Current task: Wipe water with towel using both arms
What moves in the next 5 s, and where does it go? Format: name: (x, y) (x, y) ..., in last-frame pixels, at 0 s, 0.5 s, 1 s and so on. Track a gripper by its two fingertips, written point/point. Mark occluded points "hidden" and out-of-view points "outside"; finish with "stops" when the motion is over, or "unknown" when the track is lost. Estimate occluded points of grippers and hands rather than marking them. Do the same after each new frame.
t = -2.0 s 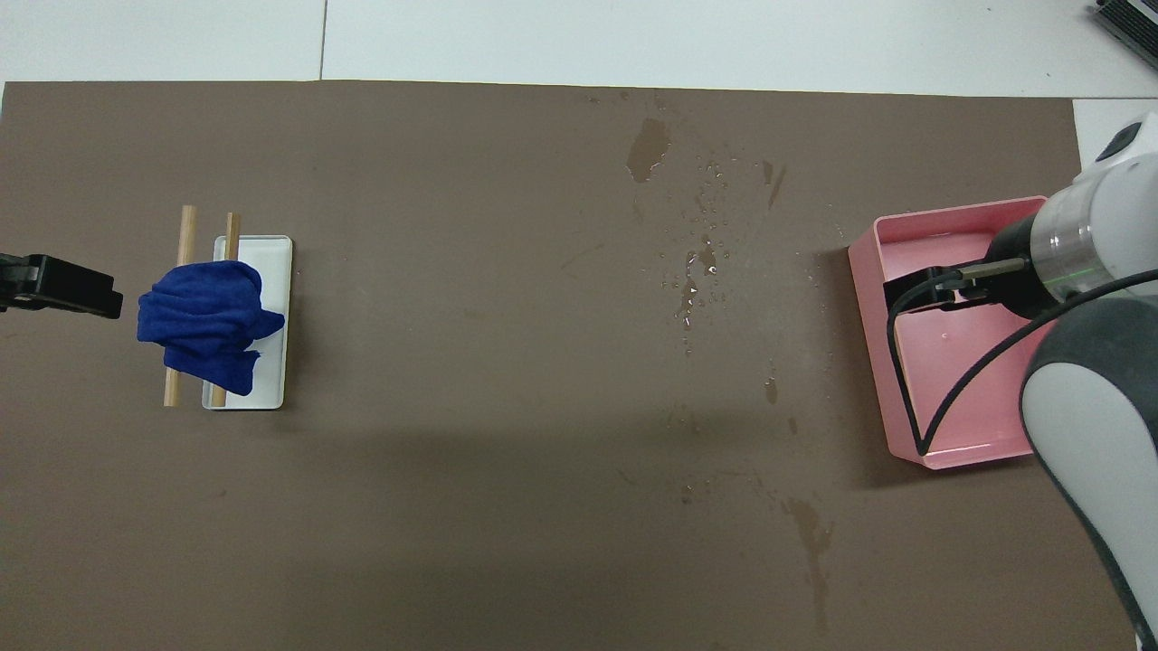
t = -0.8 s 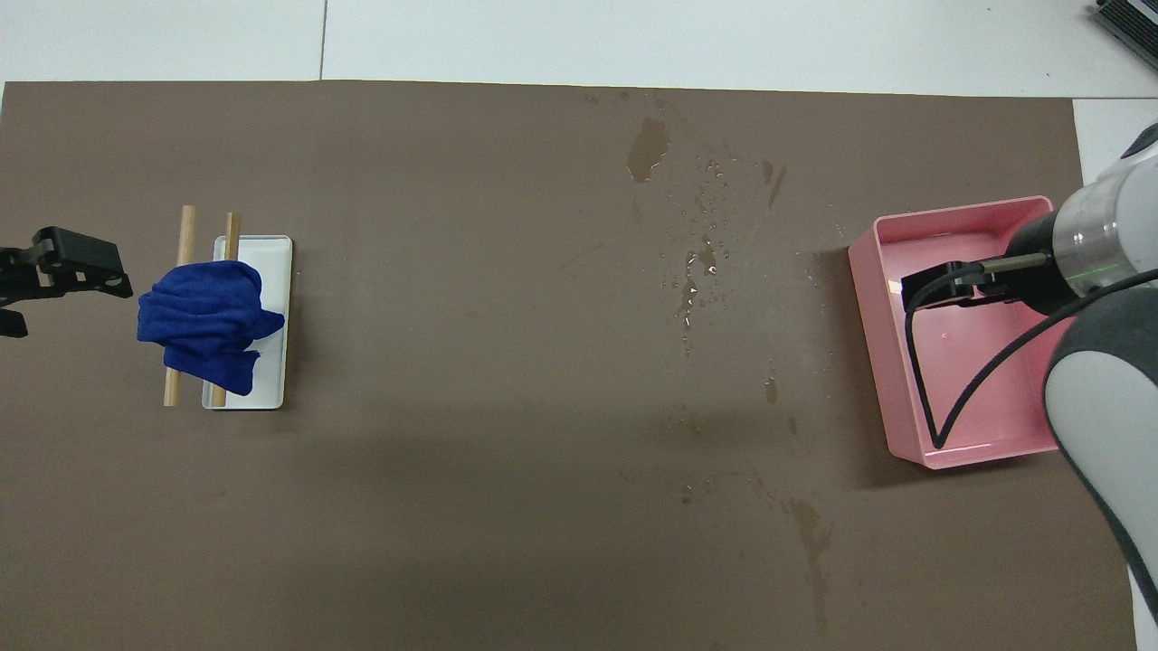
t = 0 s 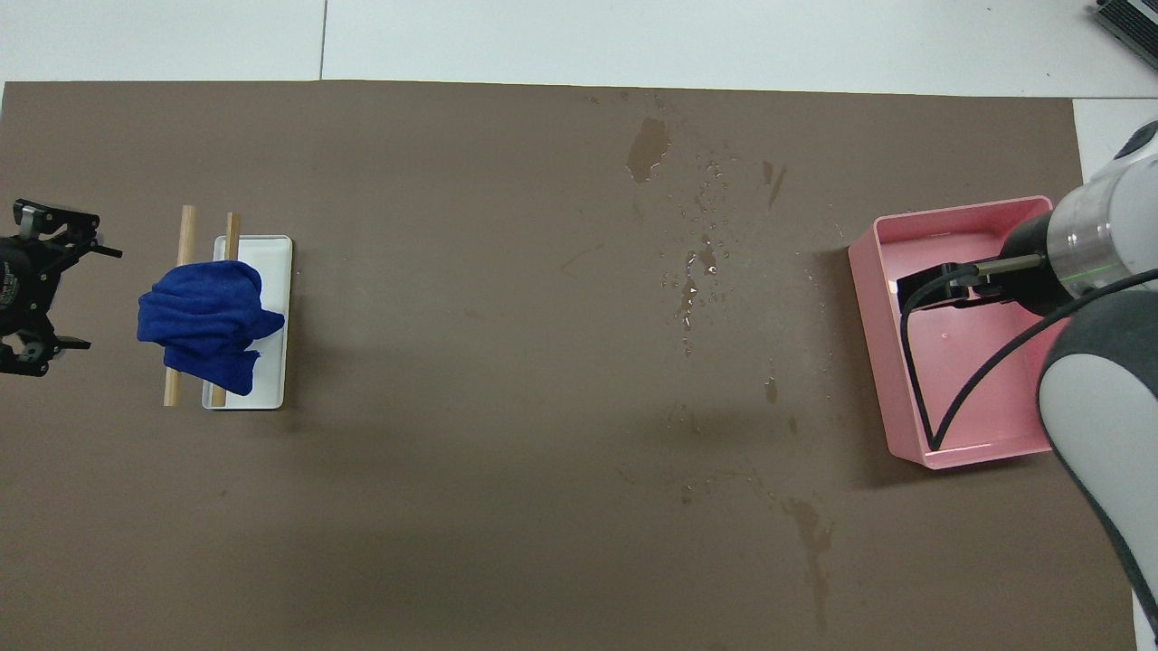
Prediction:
blue towel: (208, 322) (208, 322) (209, 322) (210, 322) (214, 320) (217, 316) (242, 315) (300, 318) (375, 324) (444, 329) (461, 334)
robot's left gripper: (114, 255)/(102, 337) (155, 262)/(157, 339) (162, 268)/(166, 342) (162, 262)/(168, 336) (168, 265)/(174, 330) (171, 277)/(174, 303) (196, 277)/(194, 293) (292, 298)/(287, 316) (366, 301)/(364, 319) (414, 300)/(416, 318) (448, 304)/(452, 322)
robot's right gripper: (978, 292)/(888, 304) (877, 307)/(801, 292) (813, 332)/(749, 290) (751, 354)/(699, 296) (714, 367)/(669, 301) (660, 364)/(628, 287) (626, 380)/(594, 304) (587, 382)/(565, 302) (531, 401)/(513, 323) (509, 386)/(507, 302) (493, 382)/(496, 297)

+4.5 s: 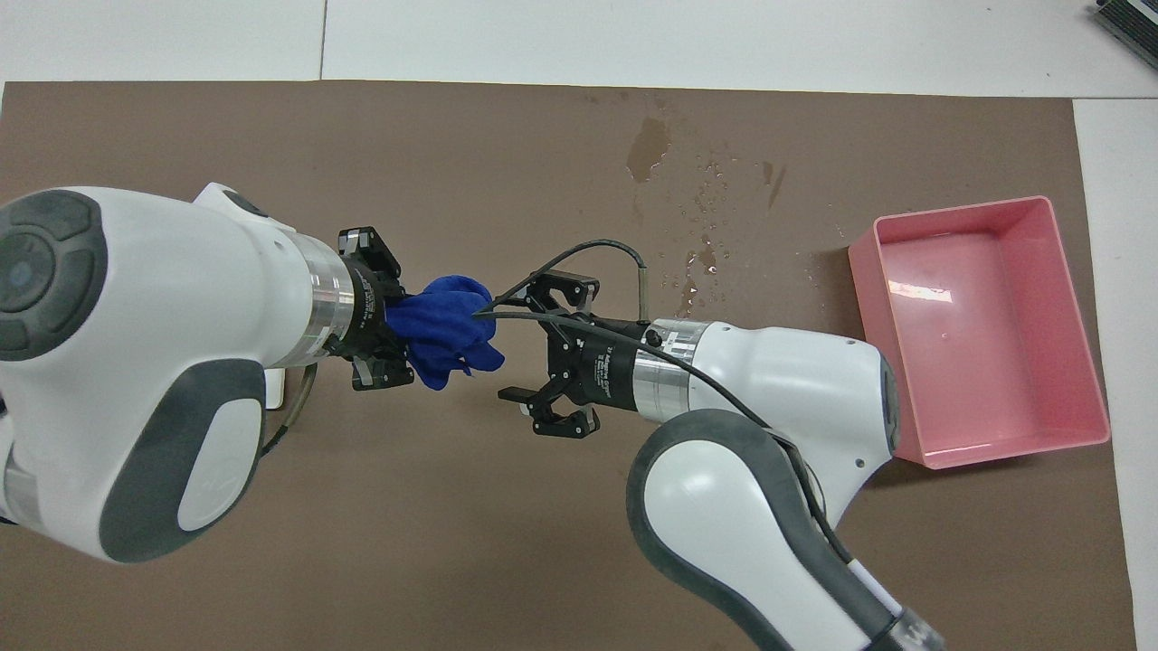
blue towel: (443, 329) (460, 333) (476, 337) (490, 352) (502, 369) (518, 383) (602, 354) (672, 336) (680, 335) (681, 309) (693, 271)
robot's left gripper: (410, 299)/(412, 317) (447, 304)/(451, 323) (456, 310)/(459, 328) (459, 312)/(462, 334) (455, 270)/(439, 359) (391, 281)/(333, 349) (331, 298)/(245, 307) (275, 295)/(185, 284) (260, 289)/(166, 277) (193, 284)/(89, 269) (191, 286)/(86, 267)
robot's right gripper: (510, 388)/(507, 304) (493, 382)/(496, 297) (483, 369)/(485, 310) (484, 344)/(485, 325) (475, 360)/(474, 344) (529, 379)/(522, 367) (648, 334)/(637, 329) (697, 330)/(685, 331) (711, 317)/(701, 319) (717, 270)/(707, 272) (729, 223)/(718, 227)

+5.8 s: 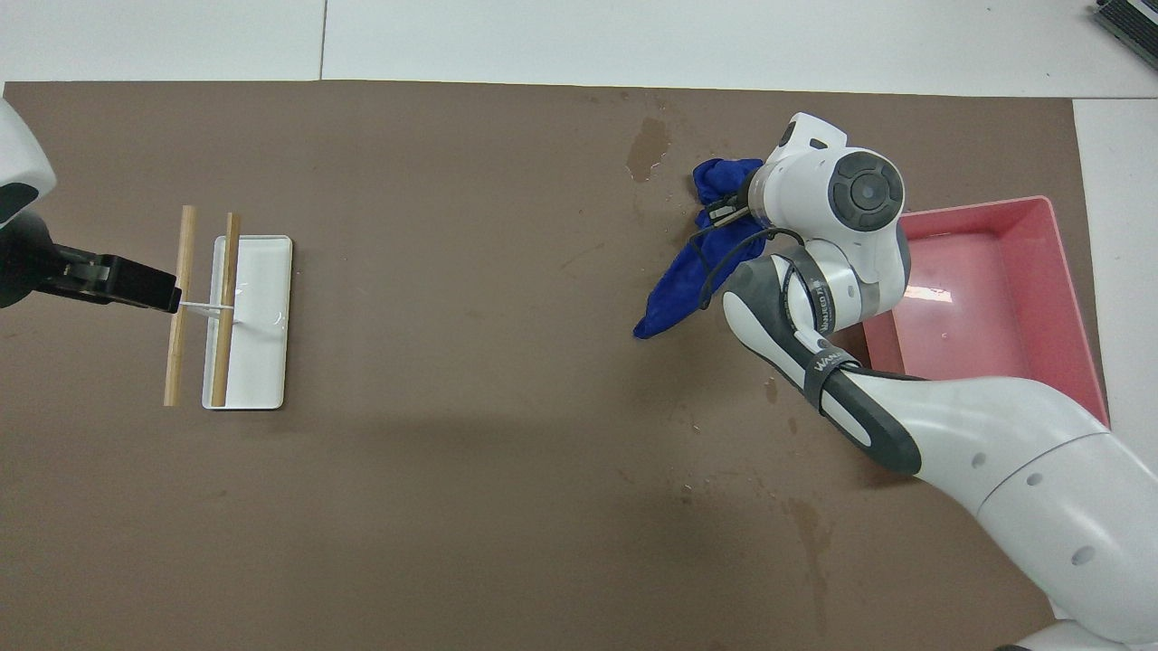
blue towel: (706, 248) (642, 282) (644, 328) (677, 375) (730, 391) (770, 368) (793, 329) (840, 284) (947, 268) (1095, 272) (988, 302)
robot's right gripper: (698, 202)/(688, 204) (641, 241)/(631, 239) (679, 295)/(668, 296) (727, 346)/(716, 349) (793, 371)/(782, 374) (829, 337)/(818, 342) (836, 285)/(826, 289) (839, 248)/(828, 252) (983, 228)/(968, 236) (1143, 241)/(1128, 251) (1089, 253)/(1051, 281)

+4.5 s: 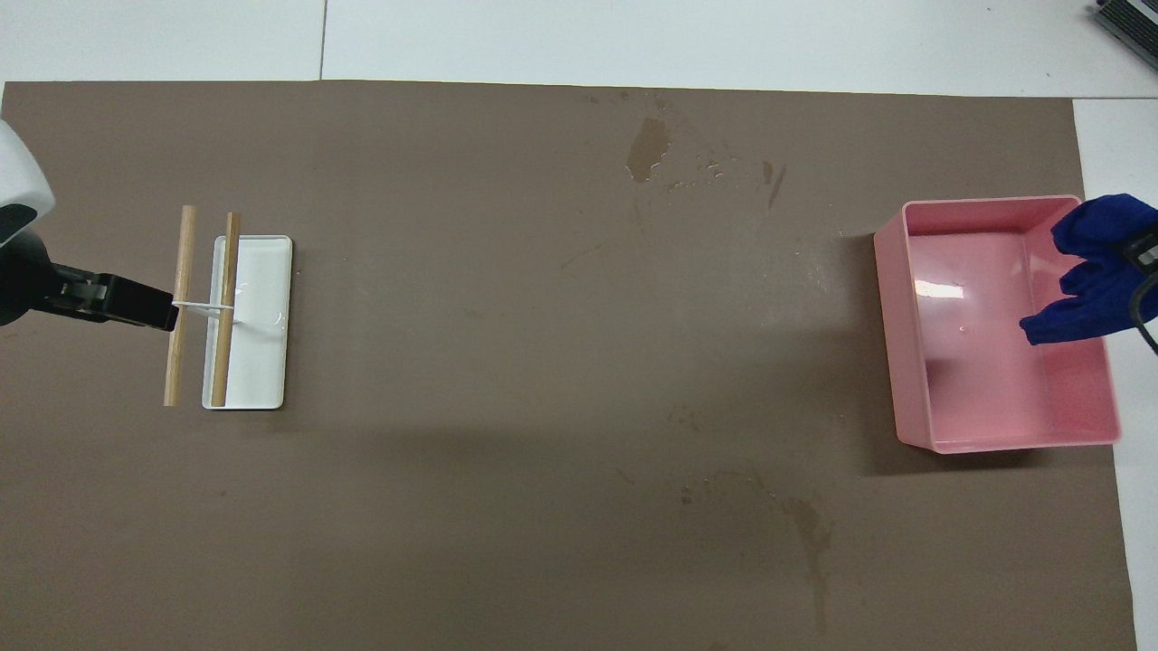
blue towel: (1104, 271) (980, 304) (956, 310) stops
robot's right gripper: (1140, 240)/(1125, 250) (1092, 252)/(1050, 283) (1145, 249)/(1065, 298) (1139, 291)/(1042, 331) (1117, 320)/(1023, 352) (1064, 322)/(970, 361) (1048, 324)/(952, 357) (1027, 316)/(936, 346) (1018, 323)/(928, 350) (1023, 313)/(932, 340) (1027, 313)/(936, 338)

